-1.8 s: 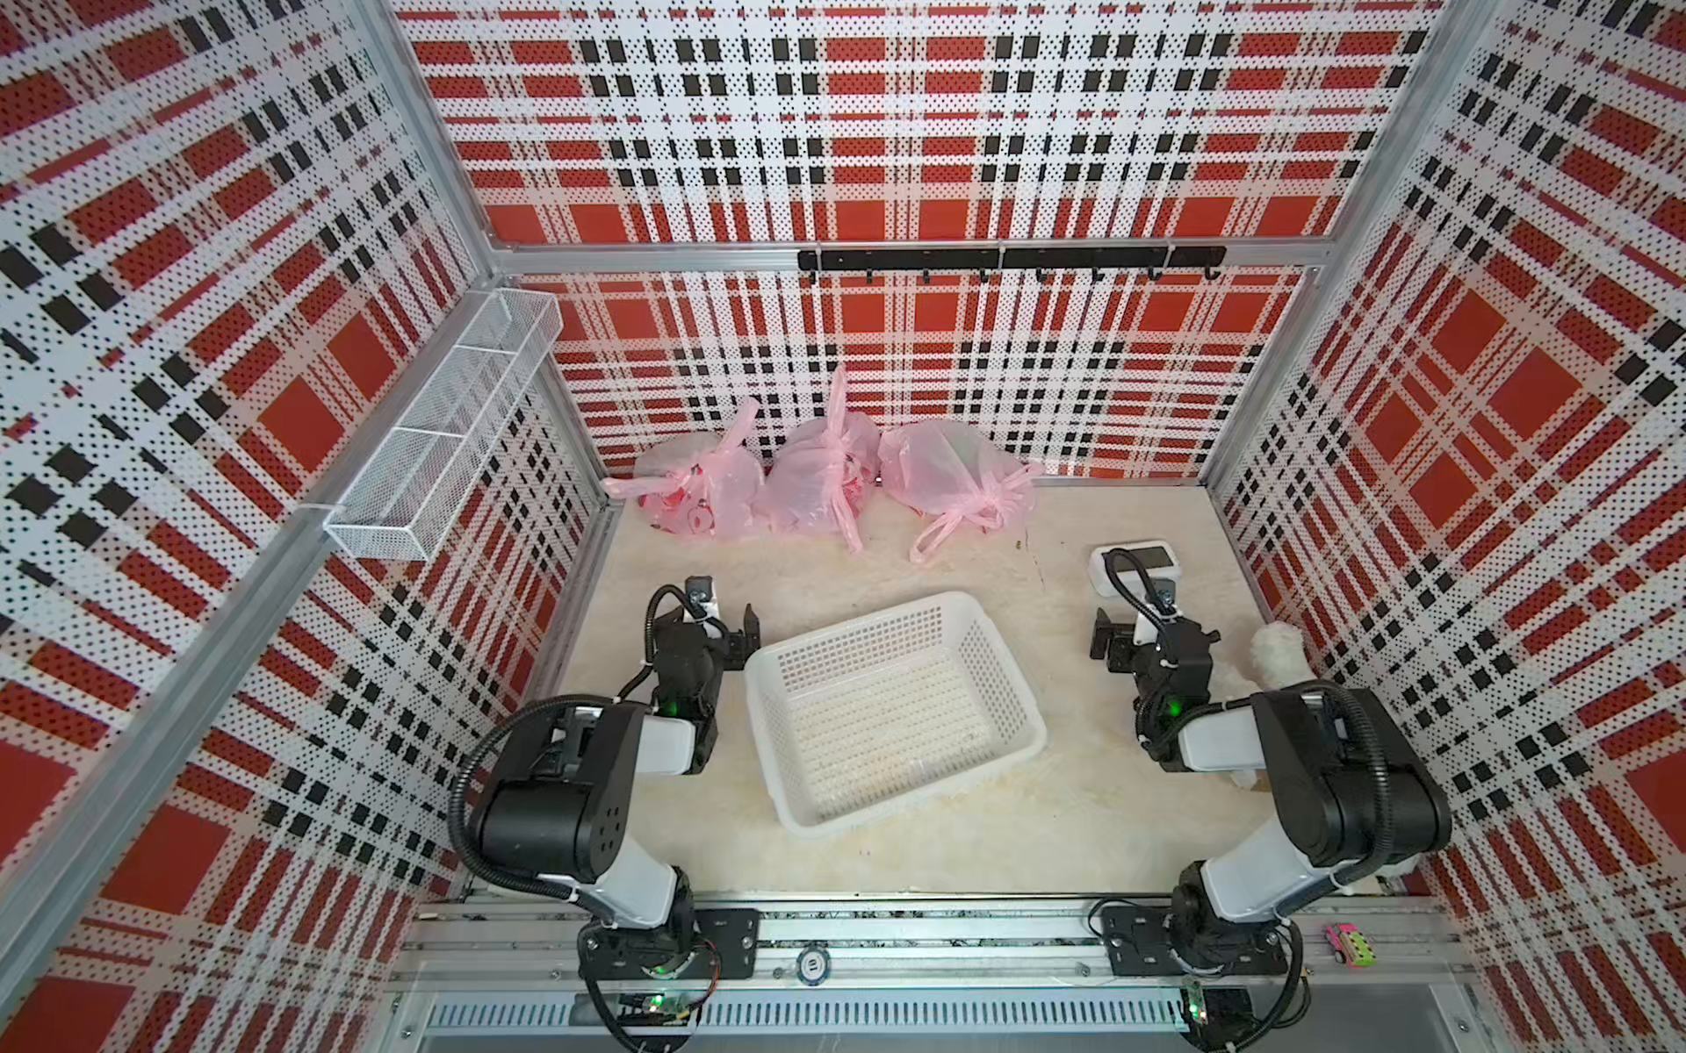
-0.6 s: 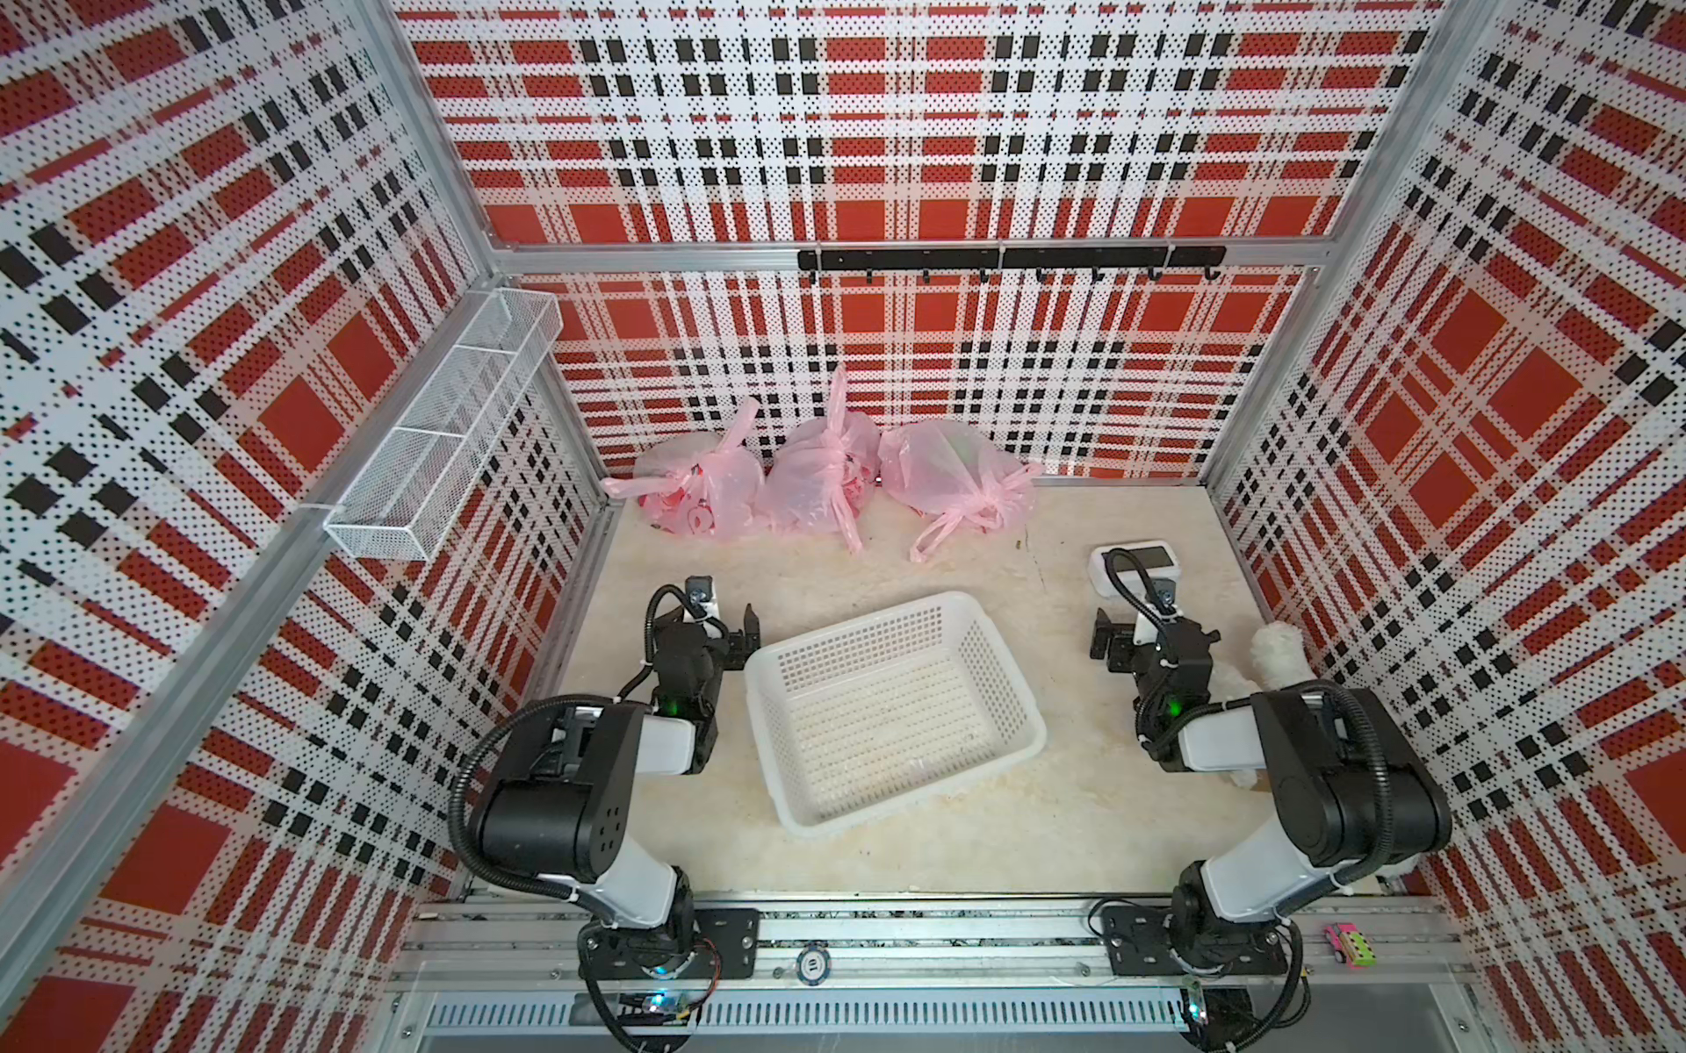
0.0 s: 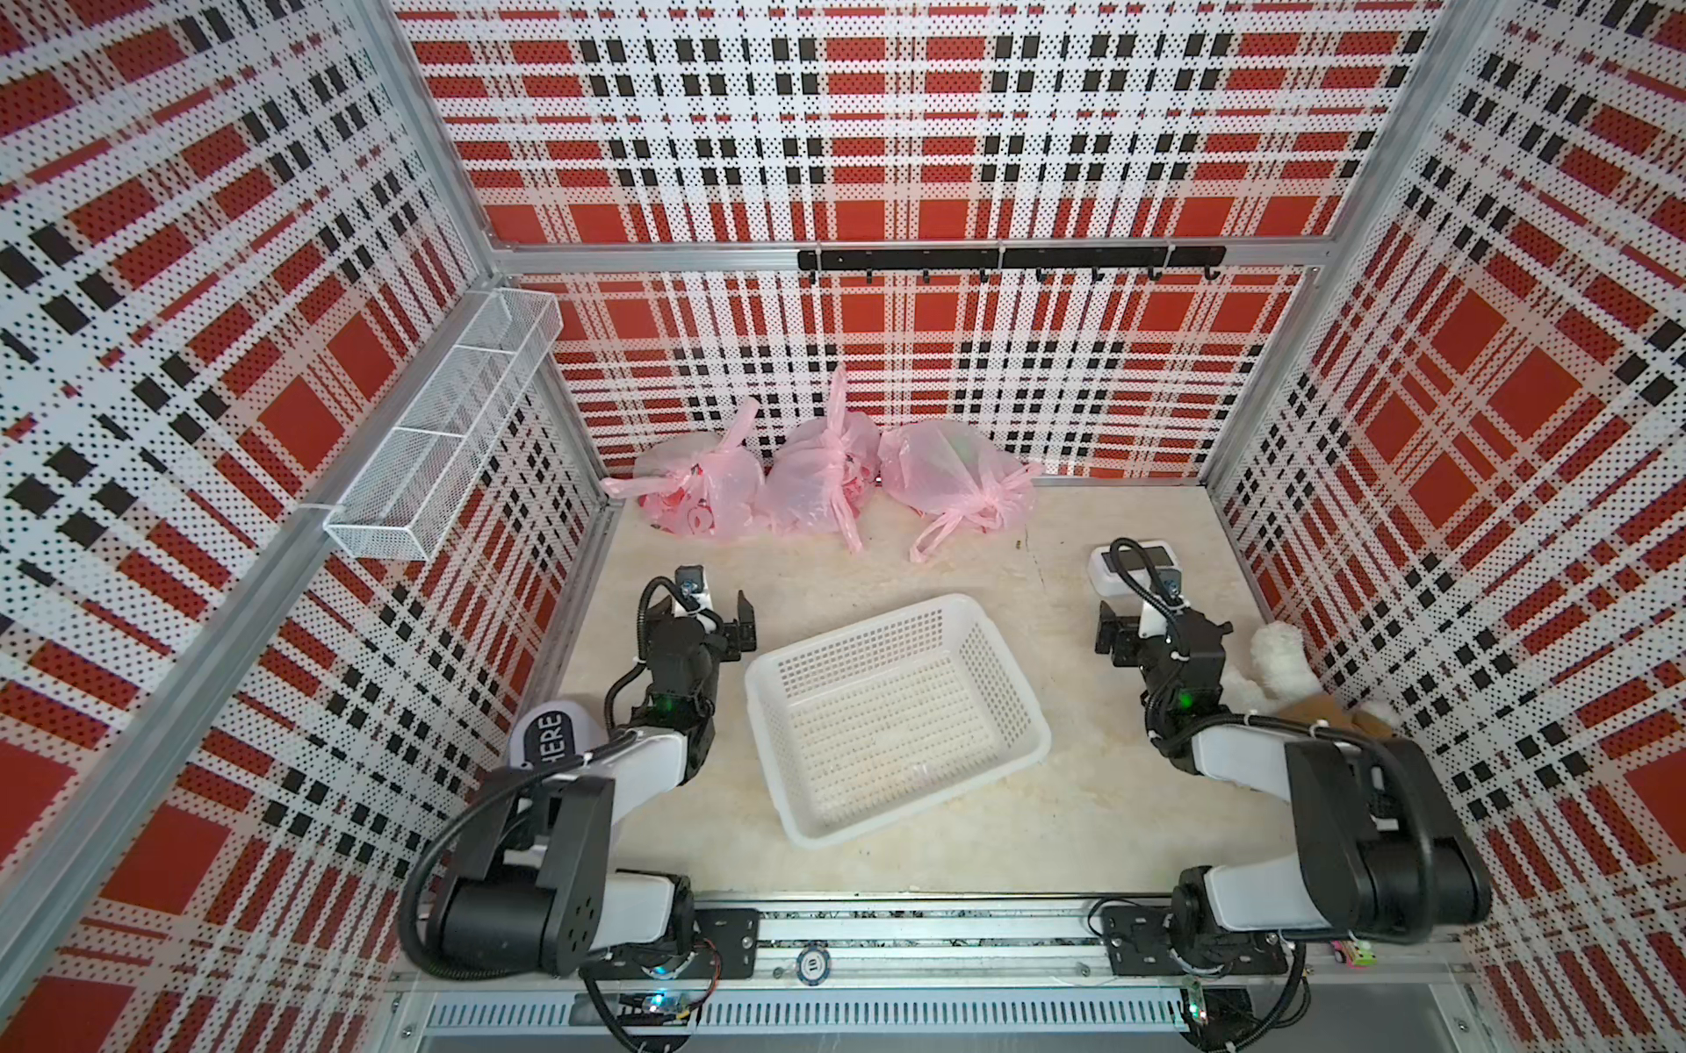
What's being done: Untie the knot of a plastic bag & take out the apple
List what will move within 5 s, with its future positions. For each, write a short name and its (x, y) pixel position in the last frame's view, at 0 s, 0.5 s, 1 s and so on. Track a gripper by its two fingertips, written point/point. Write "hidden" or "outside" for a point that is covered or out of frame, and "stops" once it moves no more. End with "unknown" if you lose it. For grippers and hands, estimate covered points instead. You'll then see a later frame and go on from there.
white plastic basket: (898, 716) (898, 716) (873, 708) (798, 670) (753, 638) (753, 621) (764, 600) (769, 587) (765, 586) (757, 584) (751, 582)
pink plastic bag: (954, 476) (954, 476) (954, 476) (954, 476) (951, 476) (946, 476) (938, 479) (935, 482) (936, 485) (933, 492) (933, 512)
robot's left gripper: (674, 599)/(742, 597) (740, 568)/(801, 567) (800, 695)/(843, 691) (722, 631)/(761, 617) (698, 602)/(738, 586) (704, 589)/(742, 575) (737, 575)/(765, 558) (777, 562)/(810, 546) (819, 541)/(862, 537) (868, 563)/(910, 564) (861, 572)/(920, 587)
robot's right gripper: (1103, 605)/(1165, 605) (1050, 593)/(1096, 590) (974, 694)/(1002, 689) (875, 702)/(897, 693) (848, 610)/(886, 599) (958, 502)/(996, 505) (962, 505)/(978, 506) (980, 532)/(981, 532) (975, 543)/(1008, 538) (958, 507)/(995, 510) (964, 540)/(965, 540)

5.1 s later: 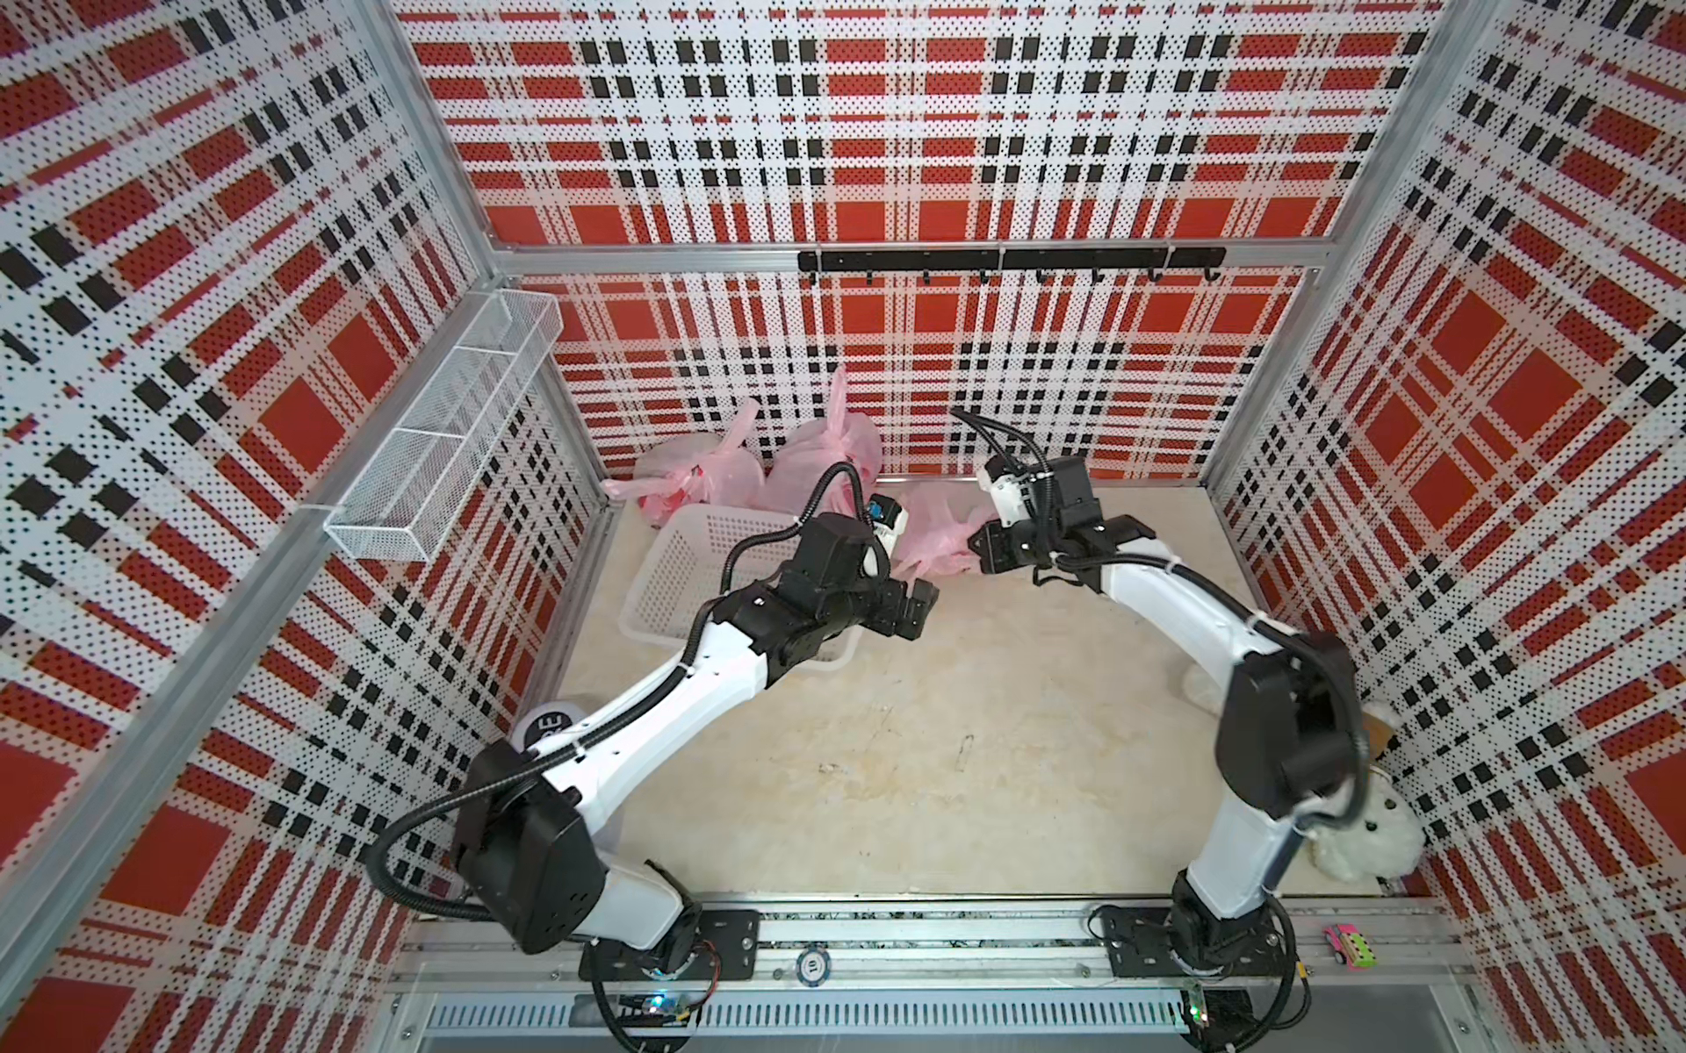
pink plastic bag: (935, 526) (969, 611) (981, 644) (984, 646) (983, 681) stops
robot's left gripper: (871, 570)/(932, 592) (908, 596)/(953, 622) (974, 617)/(1006, 639) (995, 635)/(996, 636) (922, 682)/(923, 683) (896, 698)/(917, 709) (926, 655)/(958, 675) (938, 673)/(940, 674) (898, 735)/(899, 736) (906, 744)/(908, 745) (916, 664)/(944, 690)
robot's right gripper: (969, 542)/(969, 542) (989, 636)/(1023, 622) (1015, 656)/(1043, 649) (1037, 620)/(1038, 620) (1043, 606)/(1043, 606) (1000, 620)/(1028, 620) (990, 617)/(1033, 605) (998, 605)/(999, 605) (1013, 586)/(1014, 586) (1022, 588)/(1024, 591) (1020, 581)/(1042, 590)

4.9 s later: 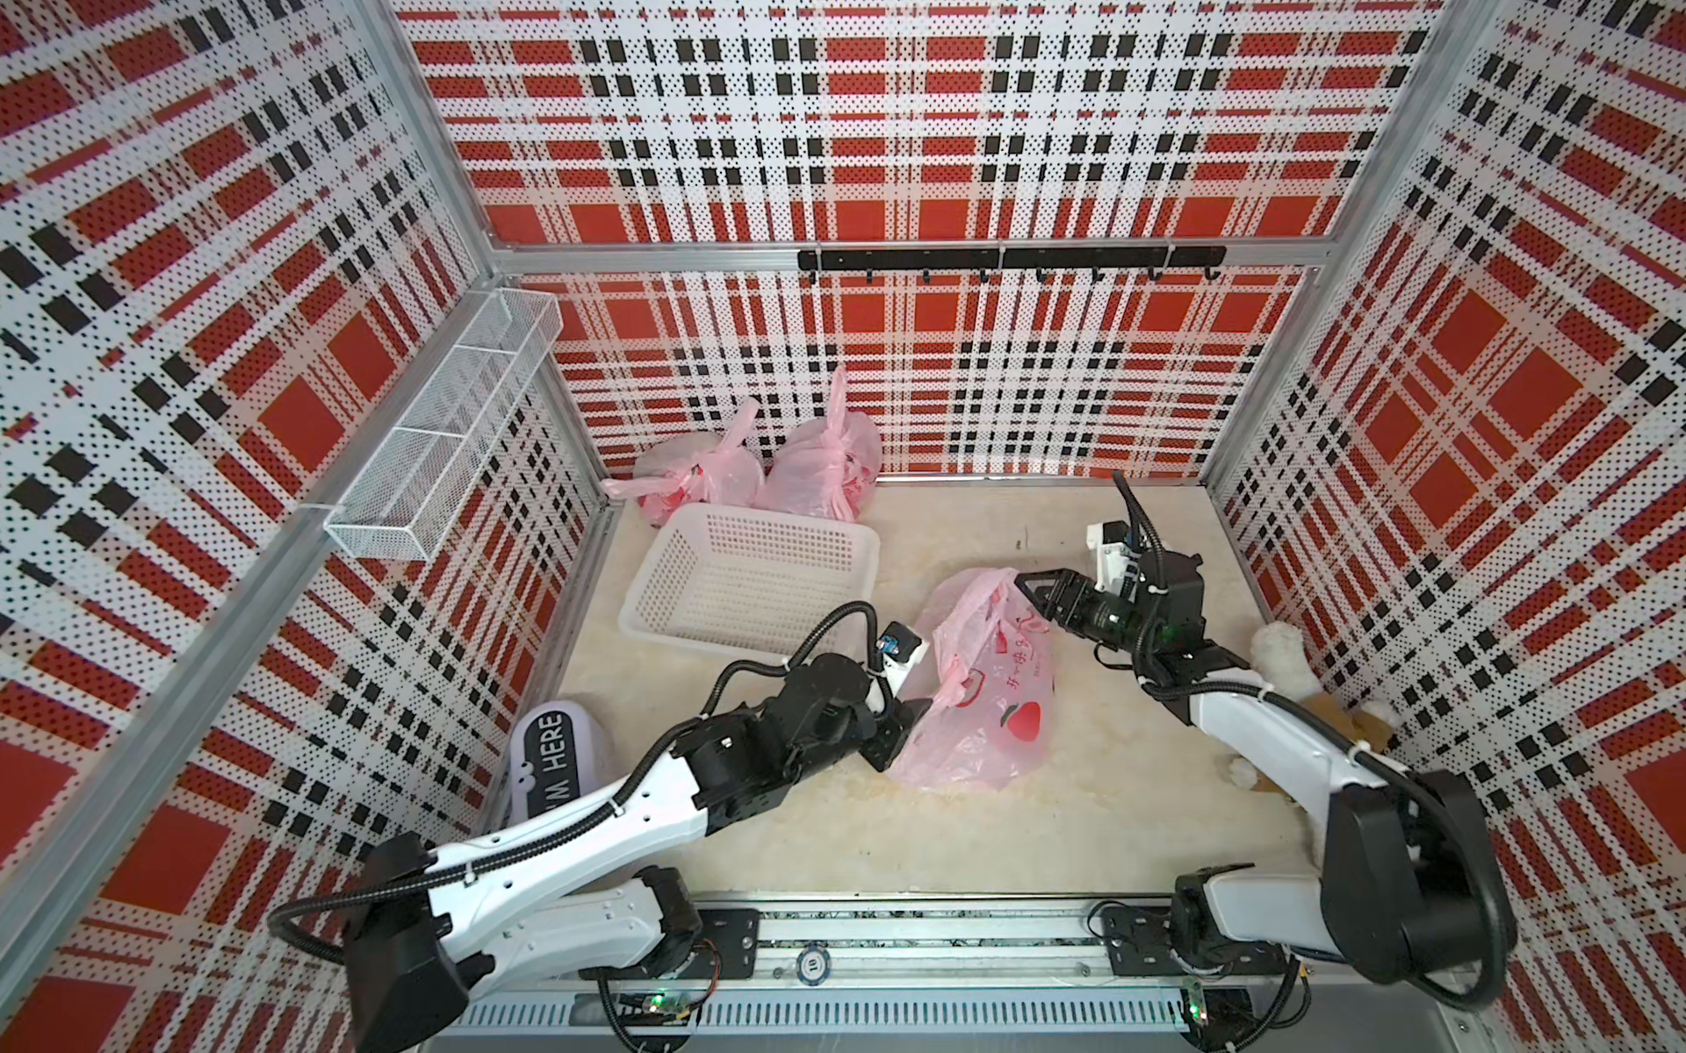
robot's left gripper: (902, 683)/(929, 707) (934, 684)/(961, 714) (936, 711)/(937, 712) (926, 708)/(927, 710) (918, 755)/(919, 757) (898, 734)/(922, 762) (890, 647)/(913, 660) (938, 737)/(943, 740) (935, 758)/(944, 764) (943, 706)/(948, 708) (914, 695)/(950, 703)
robot's right gripper: (1017, 579)/(1035, 590) (991, 585)/(1024, 569) (954, 622)/(979, 597) (966, 589)/(967, 589) (979, 548)/(985, 548) (963, 566)/(994, 569) (1000, 620)/(1035, 624) (965, 680)/(1003, 686) (958, 717)/(995, 715) (994, 738)/(995, 738) (996, 746)/(996, 746)

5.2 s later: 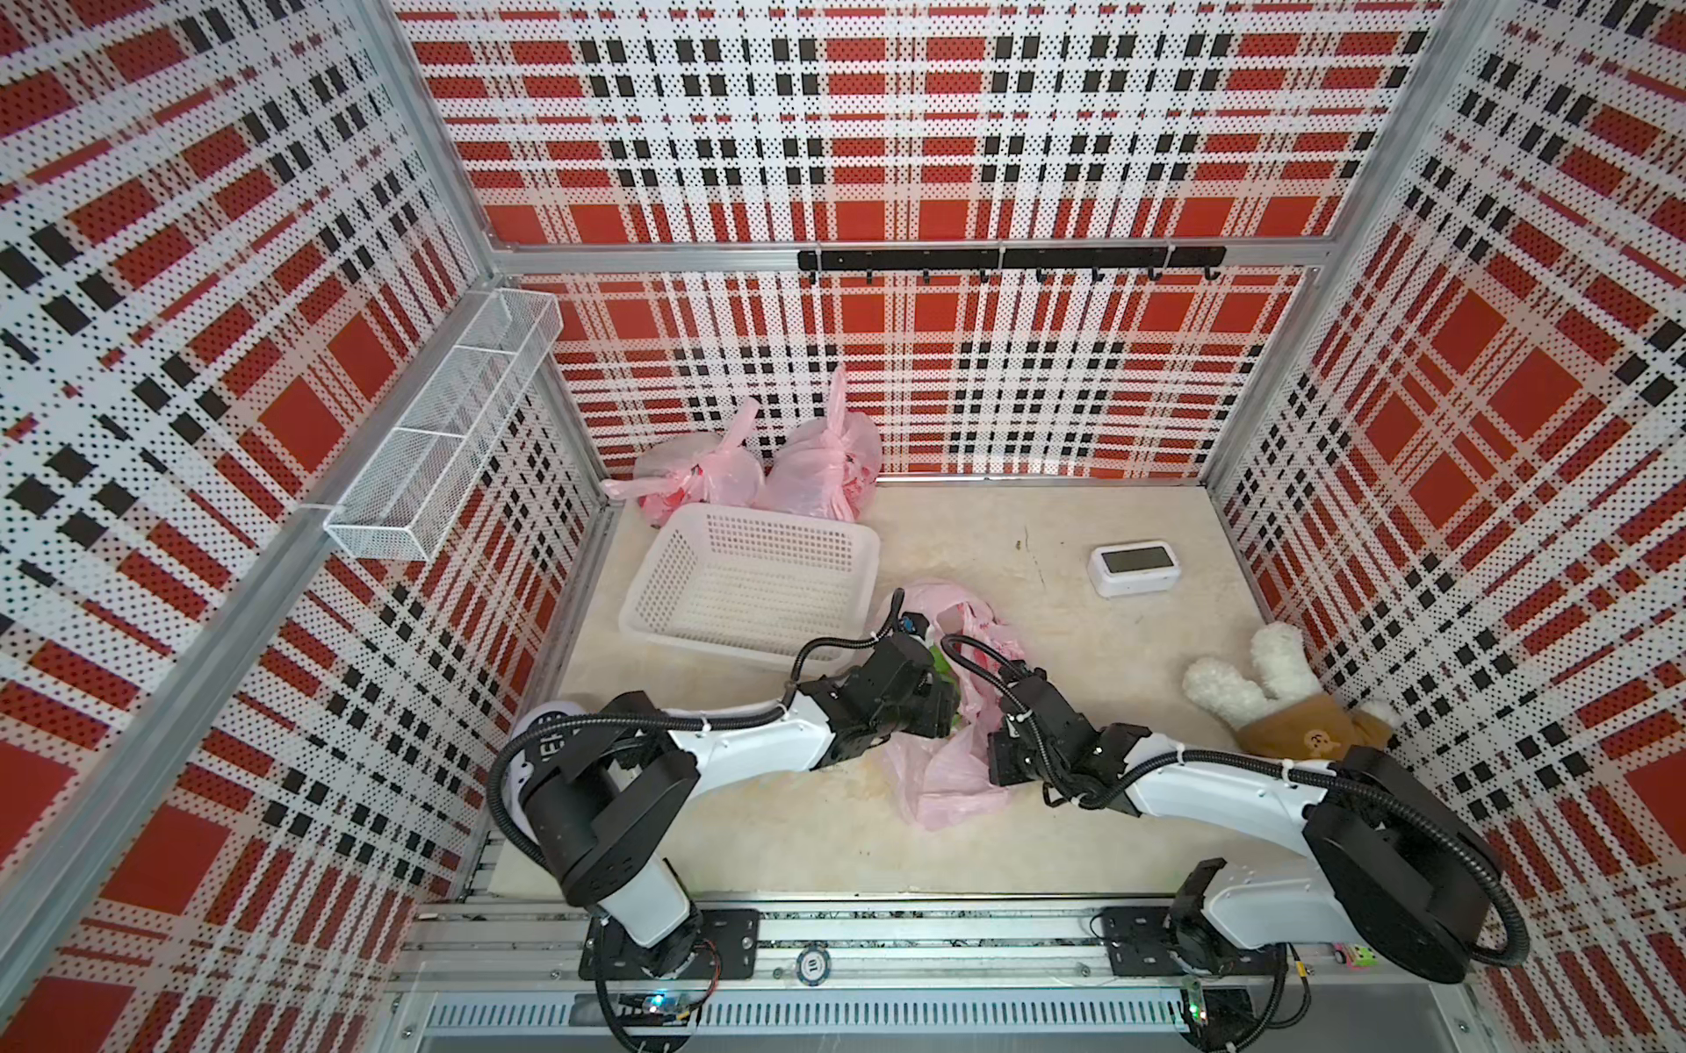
green apple: (940, 658) (938, 637) (933, 641) (935, 645) (936, 656) (937, 671) hidden hidden (911, 721) (918, 721) (932, 720)
robot's left gripper: (917, 692)/(957, 701) (915, 669)/(950, 671) (892, 653)/(926, 653) (904, 692)/(914, 696) (942, 719)/(961, 725) (933, 659)/(979, 666) (900, 651)/(952, 655) (920, 655)/(963, 660) (915, 698)/(954, 707) (896, 699)/(940, 720) (889, 718)/(923, 740)
robot's right gripper: (991, 748)/(991, 748) (995, 758)/(996, 758) (999, 759)/(1018, 755) (990, 734)/(1010, 730) (989, 751)/(1004, 749) (997, 769)/(1009, 768) (998, 771)/(1010, 769) (986, 733)/(1020, 726) (960, 732)/(992, 722) (964, 717)/(975, 714) (976, 718)/(977, 718)

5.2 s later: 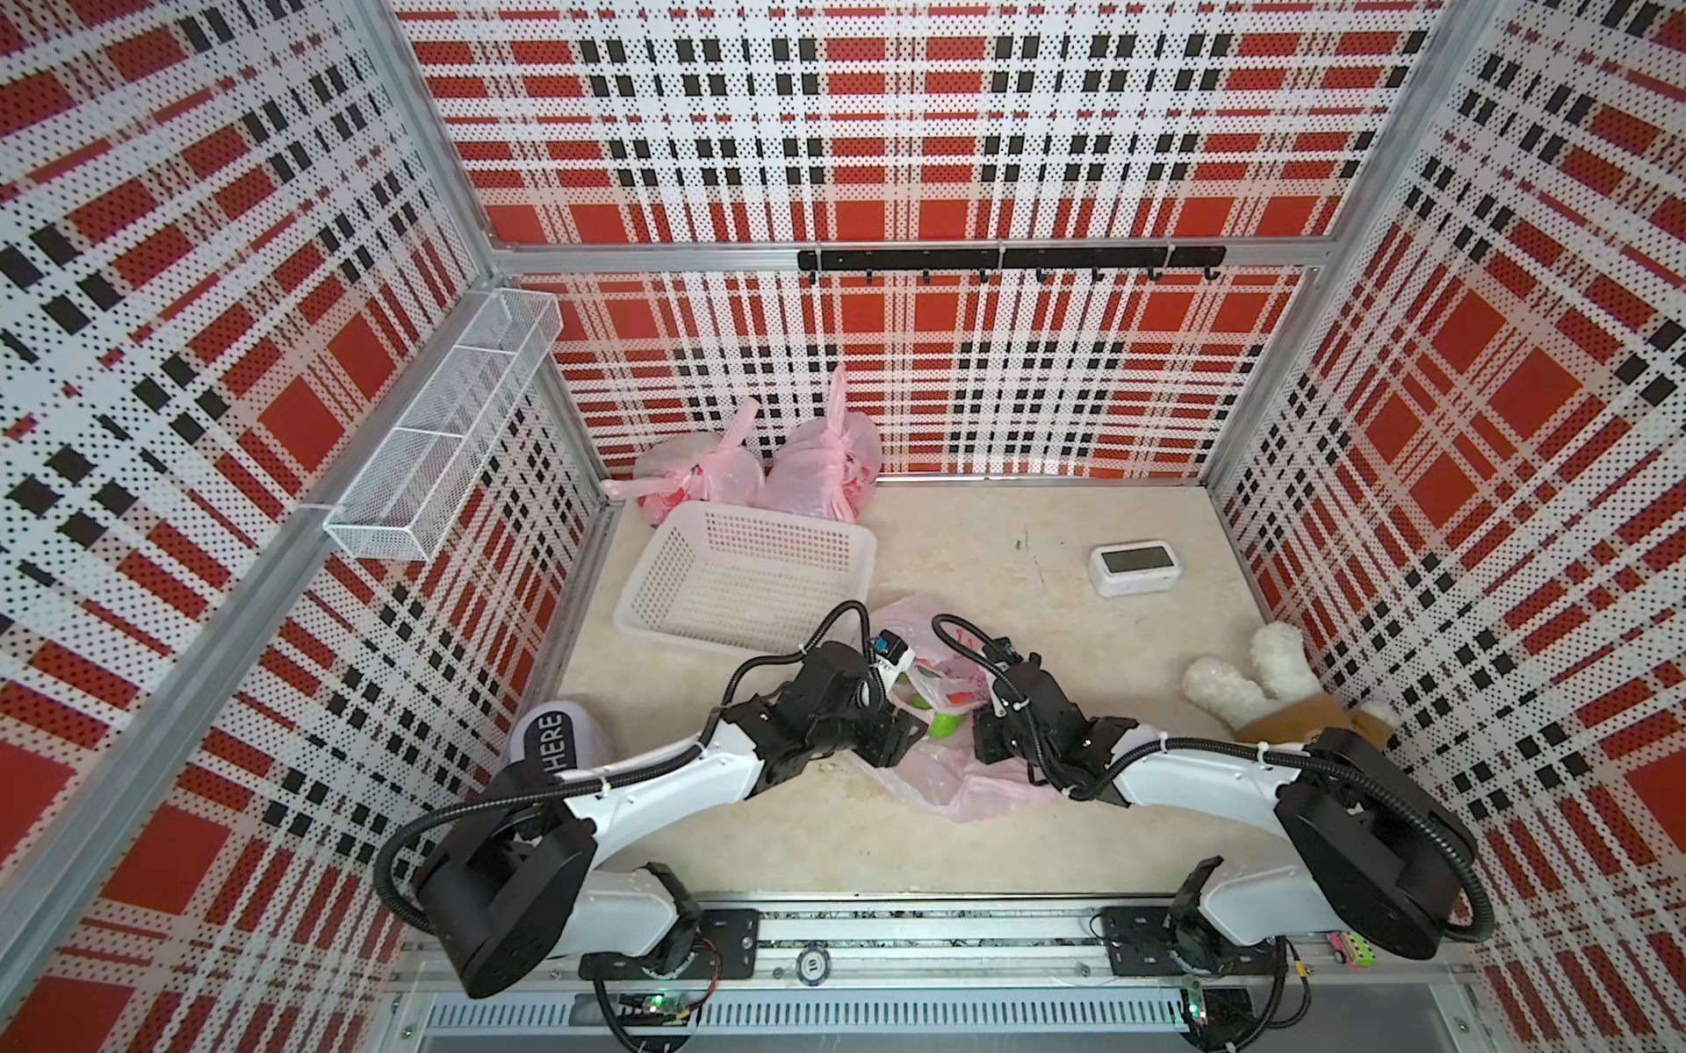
pink plastic bag: (948, 711) (951, 706) (959, 708) (955, 704) (953, 696) (950, 688) (945, 680) (941, 676) (946, 684) (955, 692) (957, 692)
green apple: (938, 719) (937, 709) (943, 706) (943, 709) (941, 700) (940, 692) hidden hidden hidden (732, 611) (729, 595)
robot's left gripper: (896, 709)/(926, 731) (900, 719)/(919, 738) (920, 687)/(959, 723) (925, 689)/(960, 723) (931, 692)/(961, 723) (921, 662)/(952, 699) (783, 532)/(827, 536) (787, 563)/(832, 560) (787, 564)/(836, 563) (939, 659)/(975, 693) (941, 679)/(981, 715)
robot's right gripper: (975, 715)/(975, 715) (971, 705)/(972, 705) (975, 705)/(976, 705) (969, 715)/(969, 715) (977, 700)/(978, 700) (983, 673)/(984, 673) (983, 616)/(983, 616) (975, 655)/(1012, 634) (986, 696)/(1033, 680) (1005, 723)/(1046, 714) (1018, 712)/(1019, 712)

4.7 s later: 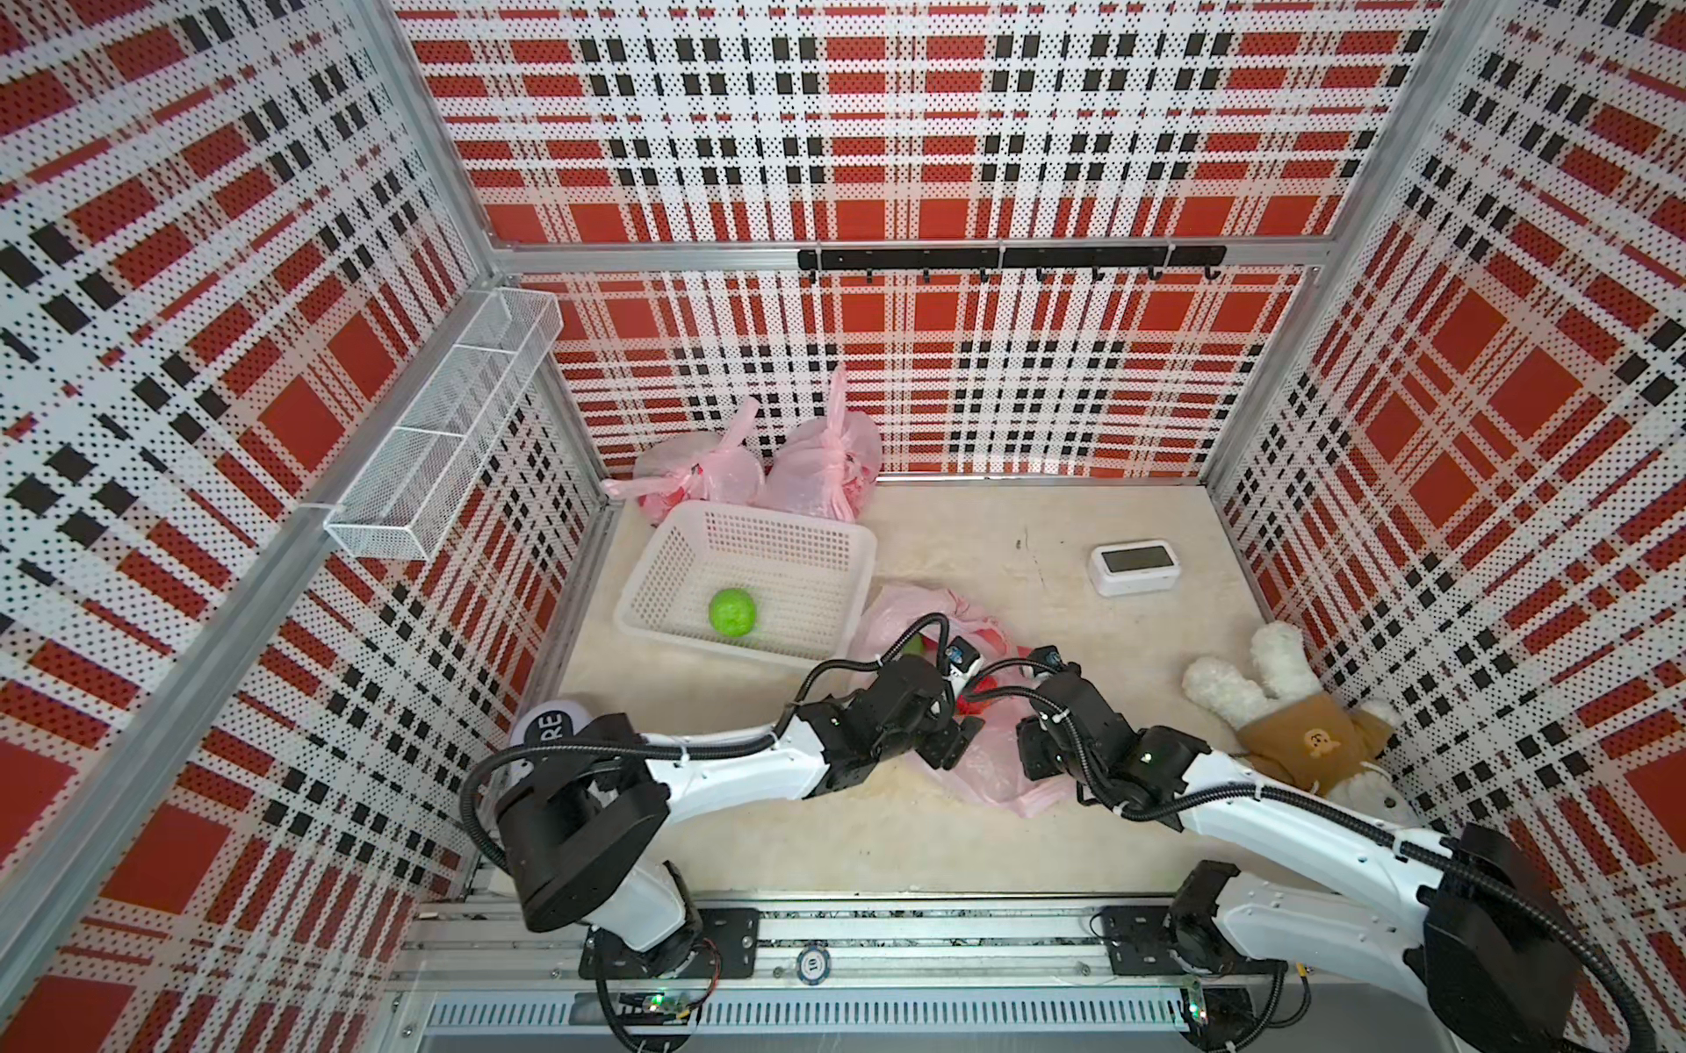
red apple: (972, 692) (972, 690) (977, 693) (978, 693) (962, 665) (939, 633) (889, 602) (840, 570) (803, 548) (812, 565) hidden
robot's left gripper: (945, 689)/(981, 724) (944, 672)/(985, 707) (957, 652)/(997, 688) (962, 676)/(995, 709) (948, 656)/(981, 688) (921, 606)/(958, 637) (825, 506)/(865, 522) (786, 533)/(822, 538) (779, 546)/(814, 544) (751, 556)/(797, 548) (826, 557)/(874, 568)
robot's right gripper: (1017, 730)/(1034, 726) (1012, 710)/(1013, 710) (1012, 710)/(1012, 710) (1014, 712)/(1015, 711) (1017, 711)/(1018, 711) (1019, 717)/(1019, 717) (1004, 718)/(1004, 718) (996, 720)/(997, 720) (1001, 713)/(1001, 713) (1003, 701)/(1004, 701) (1007, 669)/(1054, 671)

